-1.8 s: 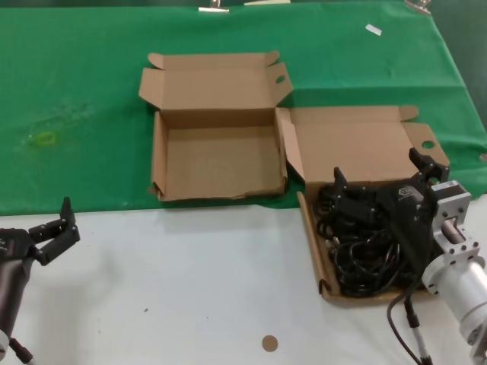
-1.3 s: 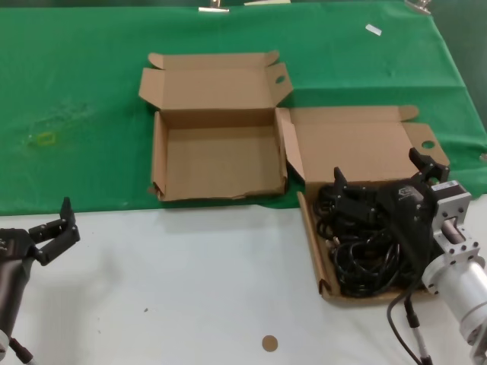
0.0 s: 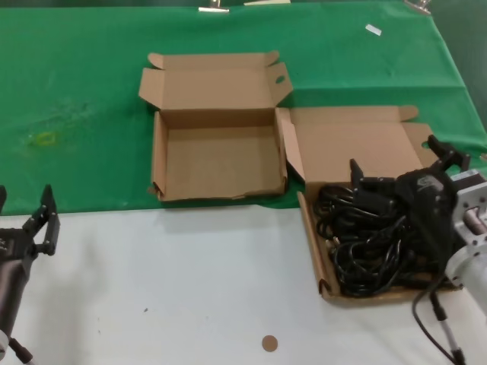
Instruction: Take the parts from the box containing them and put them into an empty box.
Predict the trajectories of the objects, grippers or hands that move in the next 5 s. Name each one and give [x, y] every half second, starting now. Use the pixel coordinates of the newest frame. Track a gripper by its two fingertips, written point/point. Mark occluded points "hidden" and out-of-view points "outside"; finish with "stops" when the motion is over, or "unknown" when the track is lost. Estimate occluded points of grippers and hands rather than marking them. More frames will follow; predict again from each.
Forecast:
black bundled power cord: [380, 248] [380, 248] [380, 248] [380, 248] [380, 248] [380, 248] [380, 248] [379, 246] [370, 228] [361, 210] [327, 184]
robot's left gripper: [4, 194]/[52, 191] [20, 190]/[38, 189] [26, 189]/[33, 189] stops
robot's right gripper: [358, 164]/[432, 141] [366, 166]/[436, 126] [363, 189]/[412, 128] [378, 234]/[403, 160] [409, 283]/[409, 204] [418, 282]/[411, 205] [406, 260]/[400, 200] [404, 258]/[399, 222] [401, 245]/[399, 233] [392, 223]/[391, 214] [348, 183]/[347, 174]

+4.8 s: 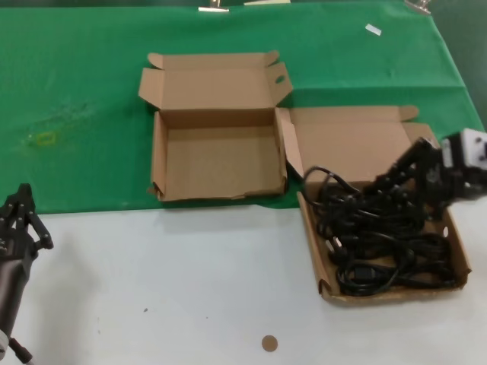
black bundled power cord: [355, 199] [285, 161] [230, 136] [213, 132] [218, 152] [208, 165] stops
robot's left gripper: [27, 189]/[32, 189] [27, 189]/[32, 189] [27, 189]/[32, 189] [27, 189]/[32, 189] [27, 189]/[32, 189] [27, 189]/[32, 189] [24, 189]/[34, 189] [14, 191]/[44, 189] outside/[57, 192] outside/[67, 197] outside/[69, 198]
robot's right gripper: [372, 199]/[371, 190] [304, 163]/[303, 155] [245, 137]/[245, 129] [228, 131]/[228, 124] [231, 131]/[230, 117] [233, 137]/[231, 107] [222, 151]/[223, 99] [202, 164]/[221, 97] [208, 162]/[248, 100] [244, 159]/[300, 113] [303, 165]/[371, 137]

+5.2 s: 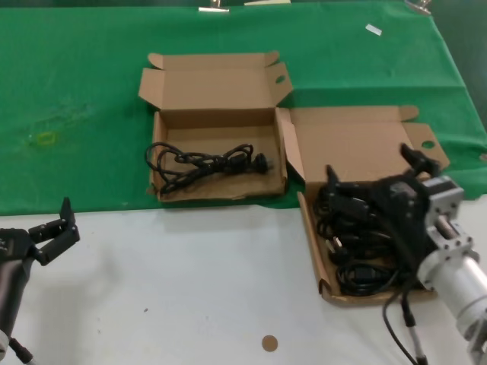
robot's right gripper: [329, 170]/[400, 148] [339, 172]/[411, 153] stops

